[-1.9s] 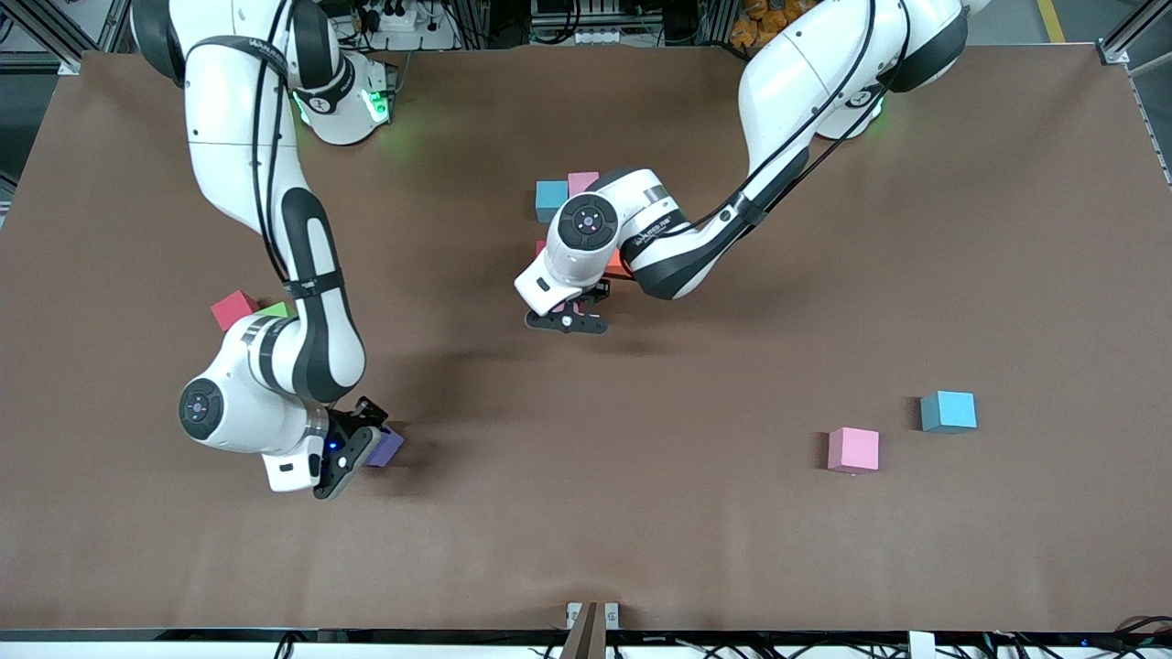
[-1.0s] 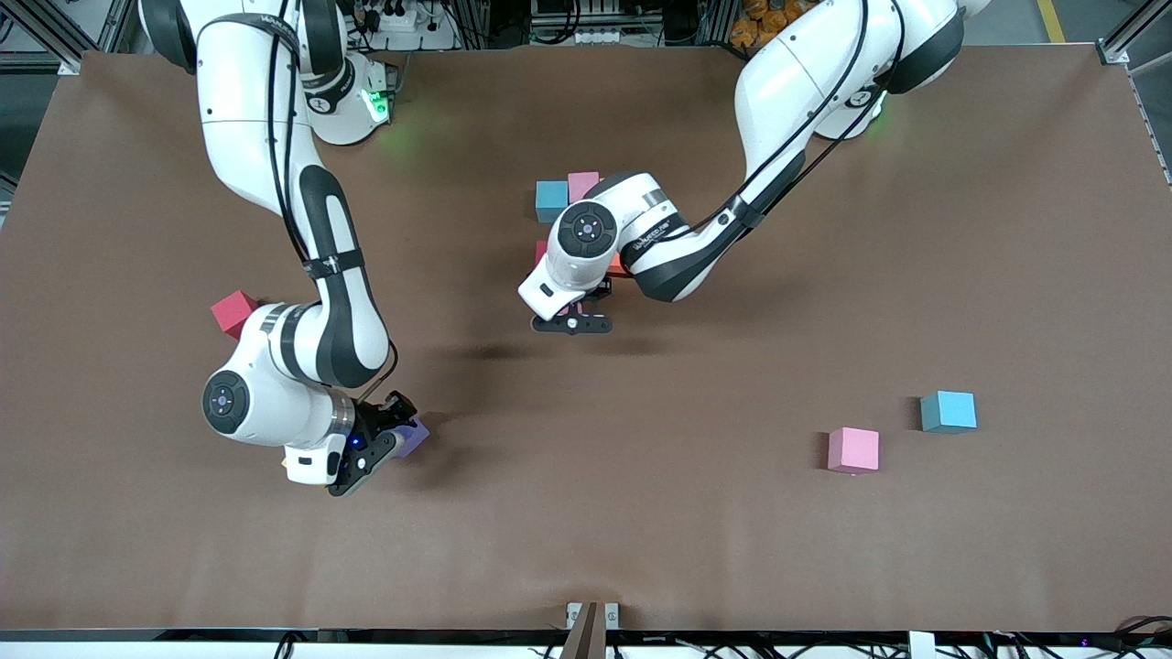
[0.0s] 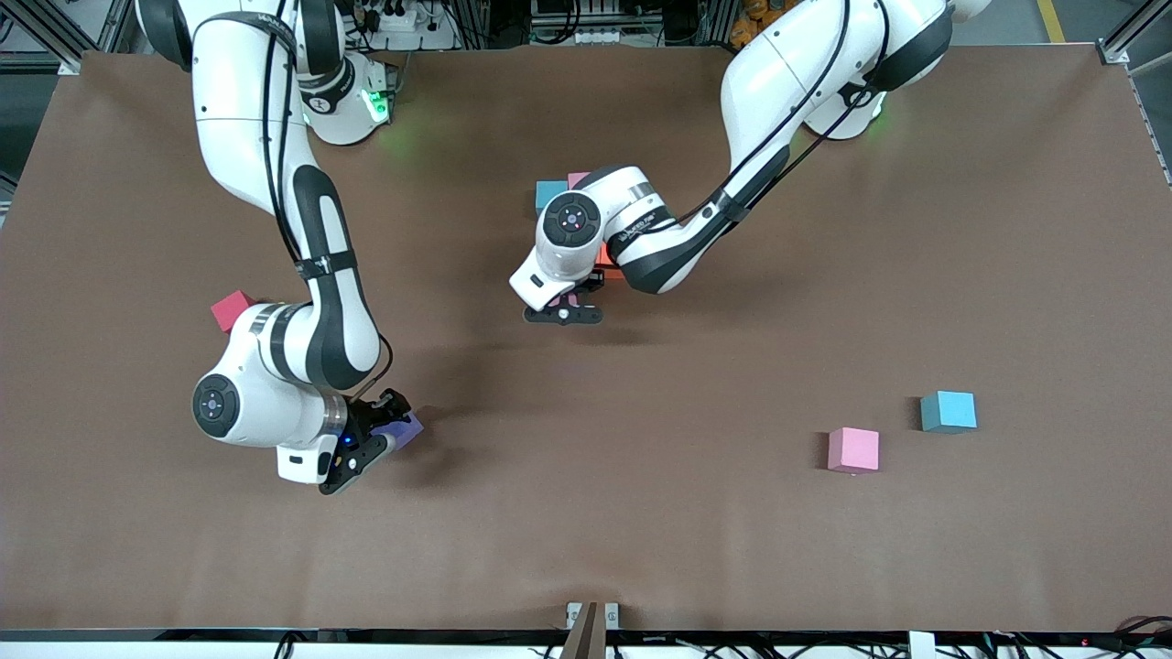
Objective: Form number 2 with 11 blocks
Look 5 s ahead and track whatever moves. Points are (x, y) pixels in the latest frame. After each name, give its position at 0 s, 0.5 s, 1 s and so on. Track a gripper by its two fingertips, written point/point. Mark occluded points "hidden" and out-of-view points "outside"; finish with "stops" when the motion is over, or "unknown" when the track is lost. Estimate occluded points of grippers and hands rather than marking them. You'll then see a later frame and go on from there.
purple block: (401, 430) (399, 428) (399, 428) (399, 428) (399, 428) (399, 428) (399, 428) (399, 428) (399, 428) (403, 426) (430, 411)
robot's left gripper: (545, 289)/(571, 289) (546, 289)/(572, 289) (543, 284)/(570, 285) (541, 287)/(567, 288) (534, 291)/(560, 292) (535, 291)/(560, 293) (534, 293)/(559, 294) (539, 292)/(563, 293) (533, 290)/(570, 292) (523, 292)/(572, 295) (598, 342)/(654, 337)
robot's right gripper: (385, 436)/(406, 418) (384, 435)/(405, 417) (384, 435)/(405, 418) (384, 435)/(405, 417) (384, 435)/(405, 417) (383, 435)/(405, 417) (382, 435)/(404, 417) (382, 435)/(404, 417) (382, 435)/(403, 417) (384, 432)/(406, 415) (416, 415)/(441, 401)

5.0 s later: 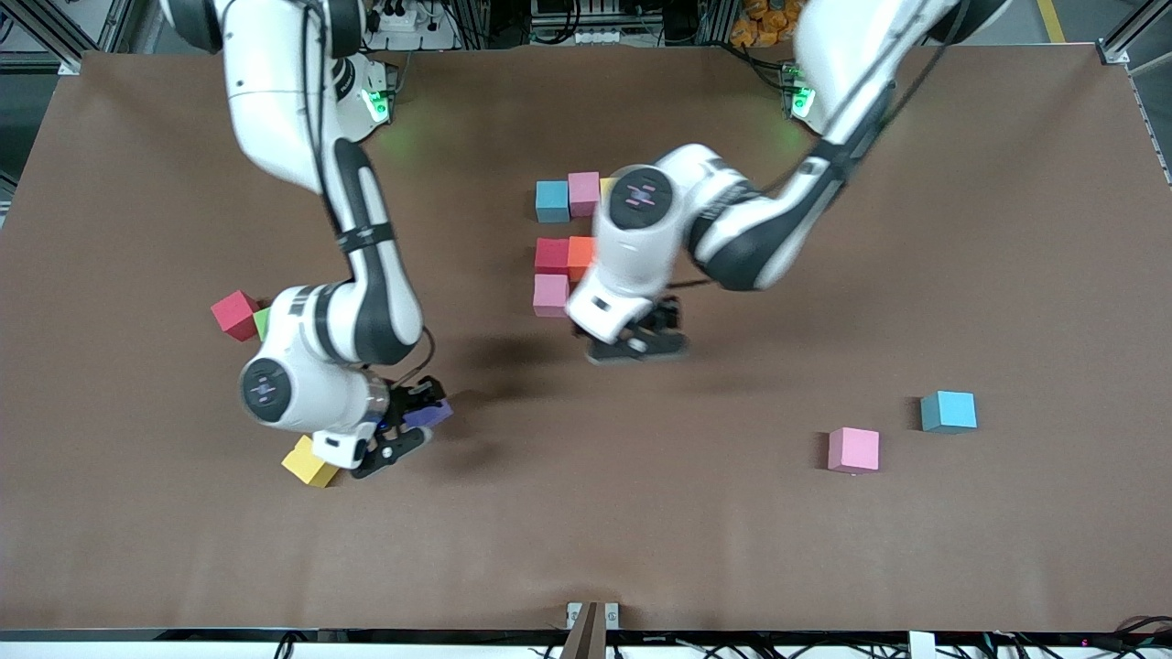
purple block: (428, 412) (490, 386) (509, 380) (527, 371) (542, 355) (549, 340) (549, 331) stops
robot's left gripper: (596, 341)/(652, 335) (705, 388)/(762, 374) (825, 436)/(887, 437) (850, 445)/(909, 452) (846, 449)/(901, 458) (836, 442)/(889, 452) (842, 443)/(895, 453) (840, 443)/(892, 453) (837, 442)/(888, 453) (833, 441)/(882, 452) (833, 441)/(878, 451)
robot's right gripper: (416, 416)/(440, 402) (476, 385)/(504, 377) (491, 380)/(519, 374) (514, 369)/(542, 364) (524, 358)/(551, 356) (533, 344)/(560, 343) (534, 332)/(561, 330) stops

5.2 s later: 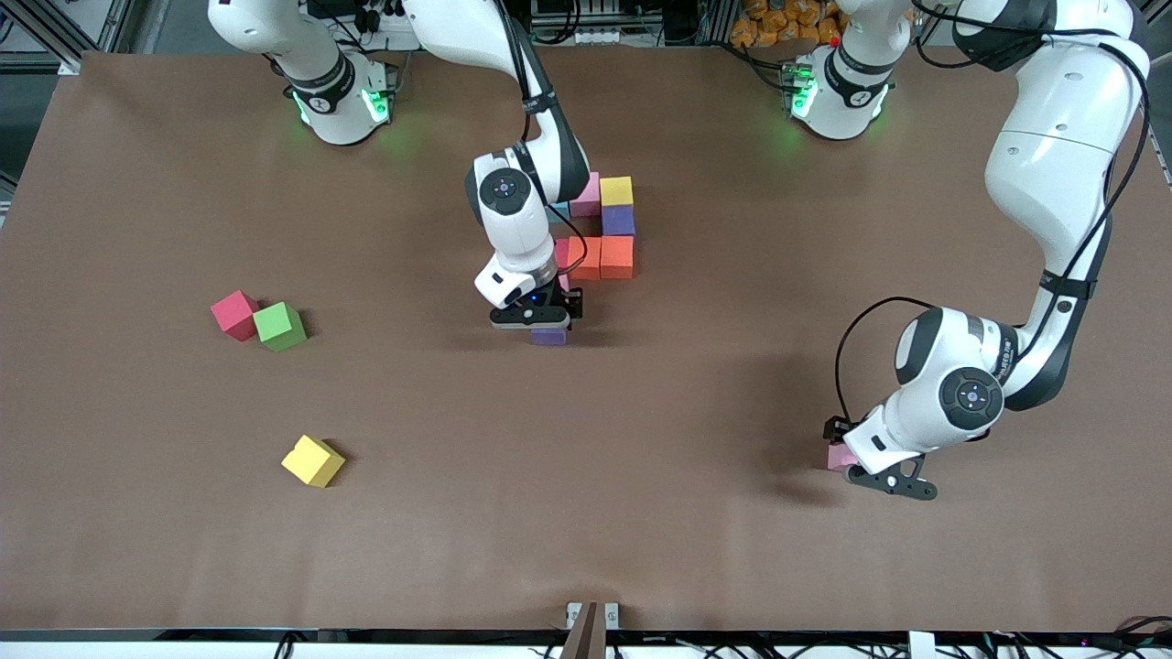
pink block: (853, 449) (853, 449) (853, 449) (853, 452) (847, 455) (811, 441) (738, 407) (664, 372) (622, 348) (606, 339) (597, 338)
robot's left gripper: (835, 441)/(876, 451) (834, 442)/(875, 451) (838, 442)/(877, 453) (837, 443)/(875, 453) (849, 445)/(878, 459) (806, 423)/(830, 442) (734, 374)/(750, 397) (656, 337)/(665, 360) (620, 329)/(626, 352) (603, 321)/(608, 343) (593, 323)/(598, 344)
robot's right gripper: (534, 326)/(568, 326) (529, 323)/(574, 326) (532, 322)/(577, 326) (531, 325)/(576, 326) (506, 340)/(552, 341) (466, 359)/(512, 359) (422, 383)/(468, 371) (331, 426)/(374, 396) (292, 437)/(335, 402) (292, 451)/(333, 414) (288, 479)/(323, 436)

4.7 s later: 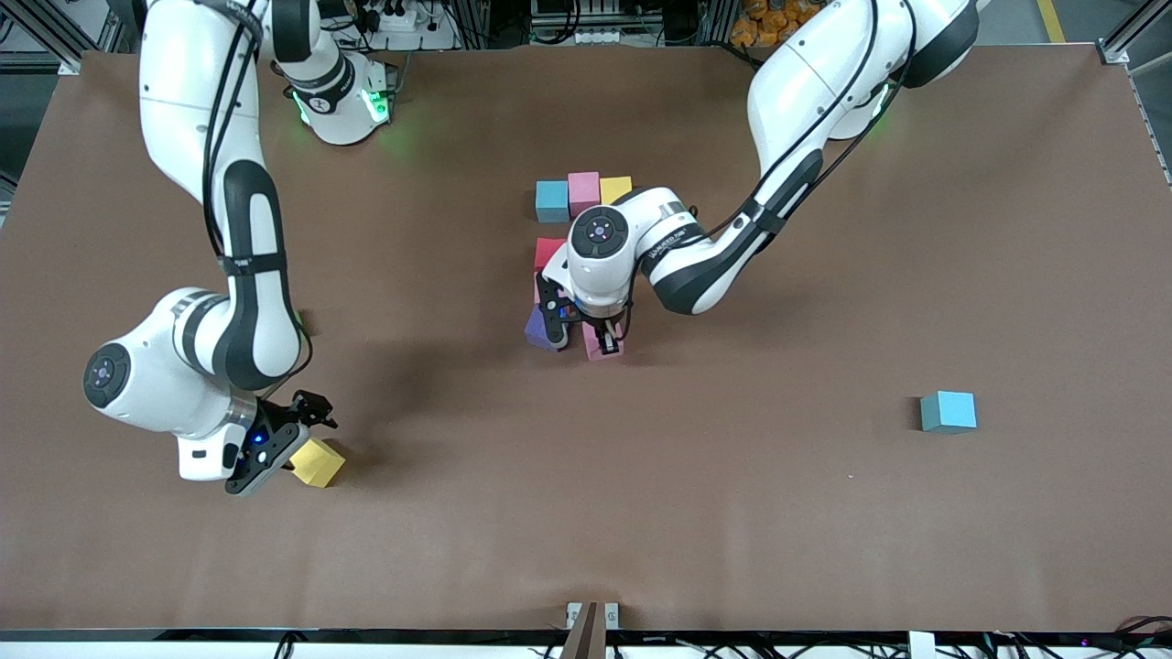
yellow block: (313, 461) (313, 461) (313, 461) (316, 466) (336, 465) (349, 460) (366, 452) (387, 443) (390, 442) (395, 440) (408, 436)
robot's right gripper: (291, 465)/(331, 426) (286, 485)/(319, 441) (296, 486)/(328, 444) (308, 482)/(328, 457) (327, 480)/(348, 458) (338, 474)/(360, 454) (352, 464)/(375, 447) (377, 456)/(401, 441) (378, 454)/(403, 441) (382, 453)/(407, 441) (392, 449)/(417, 439)

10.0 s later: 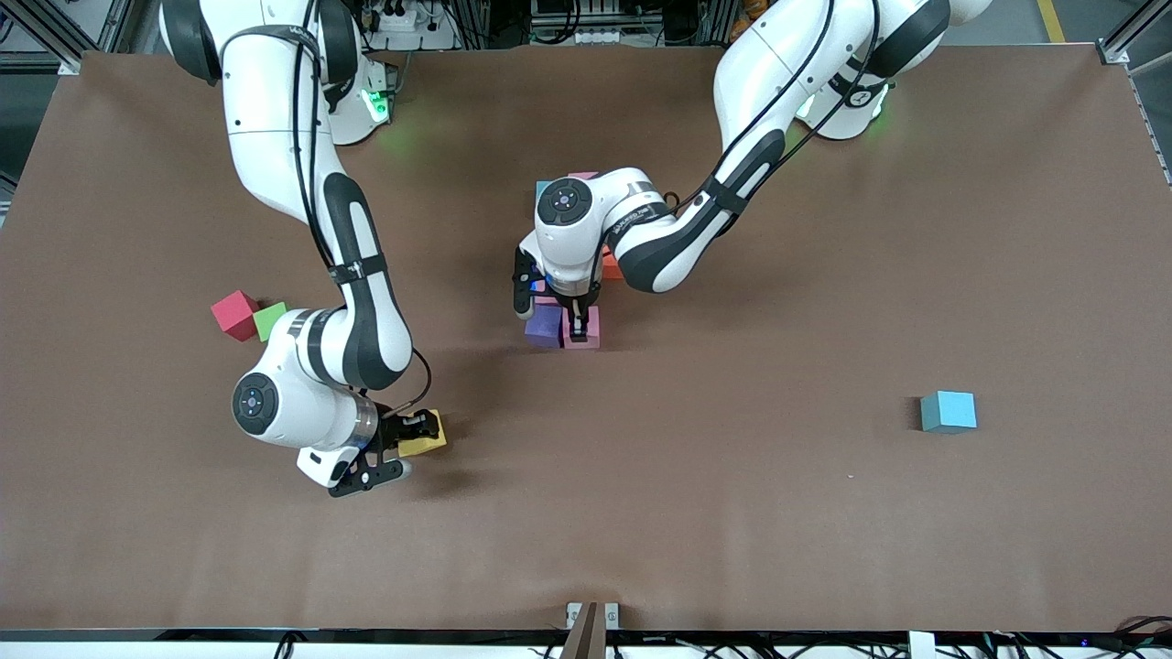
yellow block: (421, 434) (421, 434) (423, 433) (435, 429) (492, 403) (567, 368) (614, 338) (623, 324) stops
robot's left gripper: (579, 309)/(580, 335) (581, 297)/(583, 339) (575, 297)/(579, 341) (598, 295)/(611, 344) (714, 344)/(750, 394) (827, 367)/(882, 414) (916, 353)/(985, 394) (972, 296)/(1050, 326) (1004, 271)/(1081, 290) (976, 261)/(1059, 271) (974, 261)/(1056, 269)
robot's right gripper: (409, 443)/(435, 434) (409, 443)/(435, 434) (409, 443)/(435, 434) (422, 439)/(448, 429) (481, 420)/(505, 403) (575, 378)/(593, 354) (616, 349)/(620, 320) (639, 330)/(638, 304) (625, 335)/(624, 310) stops

